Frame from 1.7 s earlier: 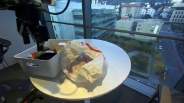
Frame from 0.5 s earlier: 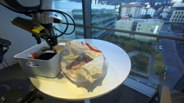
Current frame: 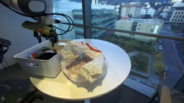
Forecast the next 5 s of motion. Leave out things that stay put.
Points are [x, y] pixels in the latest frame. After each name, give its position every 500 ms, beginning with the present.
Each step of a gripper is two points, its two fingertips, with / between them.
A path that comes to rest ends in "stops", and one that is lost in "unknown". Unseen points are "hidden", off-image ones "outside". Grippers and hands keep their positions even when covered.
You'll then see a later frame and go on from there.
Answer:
black bowl: [47, 58] [47, 58] [47, 58] [47, 58] [49, 57] [54, 56] [58, 50] [62, 39] [66, 31] [68, 29] [63, 39]
purple checkered cloth: [44, 58] [44, 58] [44, 58] [44, 58] [45, 58] [47, 59] [49, 58] stops
white plastic bin: [43, 58] [43, 58] [43, 58] [43, 58] [44, 58] [45, 58] [47, 58] stops
gripper: [53, 46]/[41, 43] [49, 50]/[37, 48] [49, 55]/[38, 54] [49, 60]/[40, 59] [47, 60]/[44, 60] [49, 58]/[48, 58] [52, 49]/[51, 49] [54, 39]/[53, 39] [61, 29]/[60, 29] [60, 28]/[59, 27] [54, 38]/[52, 37]

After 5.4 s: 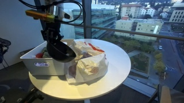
black bowl: [61, 52] [62, 63] [67, 67] [71, 67] [78, 61] [81, 62] [81, 66] [80, 67] stops
gripper: [53, 49]/[51, 49] [53, 61]/[52, 60] [58, 65]/[57, 64] [64, 66]/[62, 66] [70, 62]/[68, 62] [72, 63]/[71, 63] [75, 65]/[72, 66] [79, 58]/[69, 60] [75, 43]/[63, 45] [62, 43]/[50, 42] [53, 46]/[41, 46]

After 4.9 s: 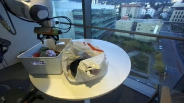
red and green plush toy: [41, 53] [40, 54] [40, 55] [40, 55] [45, 55] [53, 48] [59, 39] [61, 39] [64, 38] [64, 44] [64, 60]
gripper: [55, 44]/[44, 44] [46, 51]/[34, 51] [44, 58]/[32, 59] [43, 60]/[37, 61] [47, 58]/[45, 58] [57, 49]/[55, 50] [61, 39]/[59, 39] [67, 30]/[65, 31] [71, 32]/[69, 33] [66, 46]/[63, 47] [64, 64]/[62, 64]

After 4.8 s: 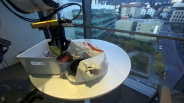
red and green plush toy: [61, 55] [67, 66] [73, 66] [75, 66] [79, 64] [80, 63] stops
gripper: [63, 58]/[61, 58] [69, 68]/[66, 68] [75, 67]/[73, 68] [77, 68]/[75, 69] [81, 66]/[79, 67] [87, 59]/[80, 62] [86, 50]/[77, 54] [76, 36]/[67, 38] [60, 36]/[50, 36] [51, 44]/[40, 45] [60, 46]/[50, 48]

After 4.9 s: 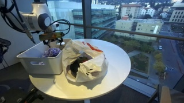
purple checkered cloth: [51, 55] [51, 56] [51, 56] [51, 58] [51, 57] [52, 55] [60, 45] [69, 29] [77, 18] [80, 14] [81, 13]
gripper: [60, 45]/[50, 47] [56, 50]/[46, 52] [58, 55]/[48, 58] [57, 58]/[50, 60] [54, 58]/[53, 58] [56, 51]/[55, 51] [65, 34]/[64, 34] [71, 14]/[70, 14] outside outside outside

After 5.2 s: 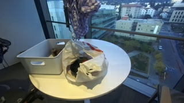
purple checkered cloth: [81, 12] [77, 20] [73, 35] [69, 50] [75, 51] [81, 52] [76, 57] [73, 64] [72, 68] [75, 68] [78, 67]
gripper: outside outside [72, 2]/[71, 4] [68, 25]/[67, 26] [75, 27]/[74, 28] [81, 24]/[80, 25] [75, 36]/[74, 37] [69, 50]/[69, 51] [73, 59]/[72, 59] [83, 57]/[82, 57] [86, 60]/[85, 61]

